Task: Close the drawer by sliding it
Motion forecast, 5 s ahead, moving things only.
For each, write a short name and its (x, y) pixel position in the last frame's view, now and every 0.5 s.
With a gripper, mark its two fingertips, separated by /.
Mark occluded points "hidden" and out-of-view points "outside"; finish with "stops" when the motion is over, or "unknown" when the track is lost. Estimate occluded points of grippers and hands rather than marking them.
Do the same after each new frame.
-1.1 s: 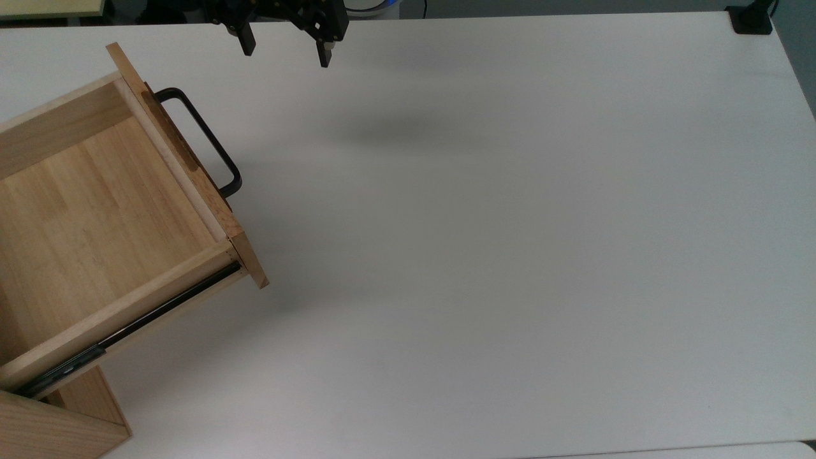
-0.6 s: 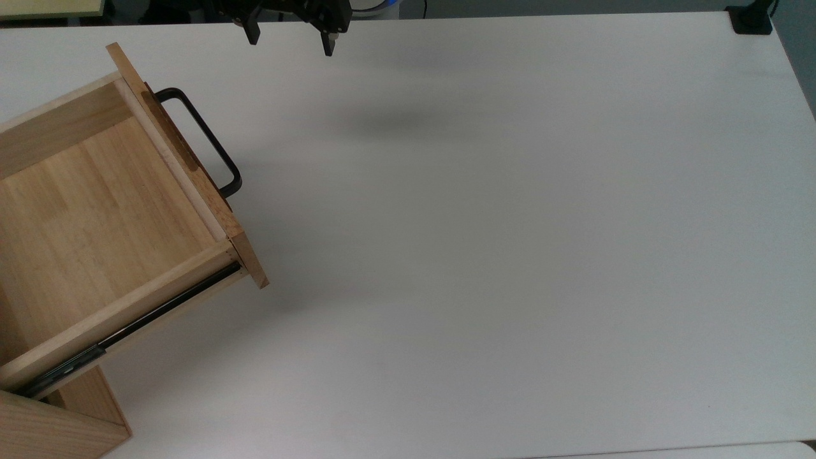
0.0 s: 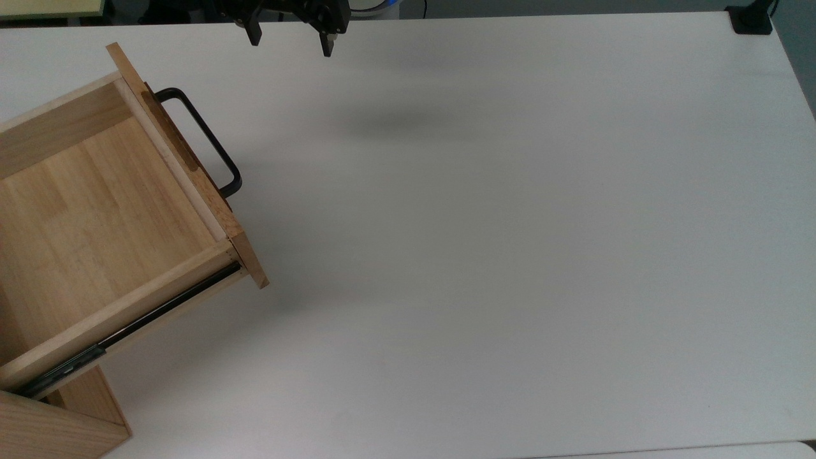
wooden drawer with black handle: (102, 222) (102, 222) (102, 222) (102, 222) (102, 222) (102, 222) (102, 222) (97, 225) (69, 245) (39, 282) (24, 324)
black two-finger gripper: (255, 45)/(328, 56) (254, 44)/(327, 56) (250, 42)/(324, 55) (250, 40)/(323, 57) (252, 38)/(321, 59) (274, 46)/(300, 61) (264, 88)/(278, 99) (225, 143)/(236, 154) (157, 172)/(167, 183) (85, 197)/(91, 210) (25, 208)/(31, 222)

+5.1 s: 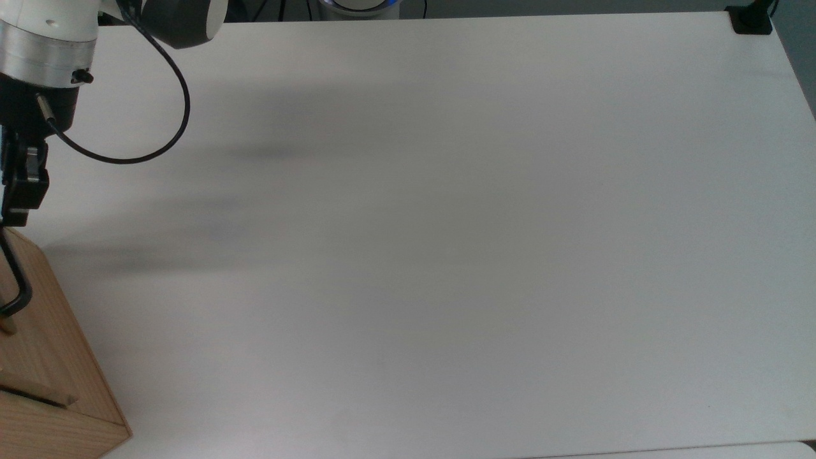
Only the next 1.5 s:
black two-finger gripper: (9, 212)/(14, 226) (10, 211)/(12, 225) (81, 168)/(91, 180) (221, 103)/(245, 113)

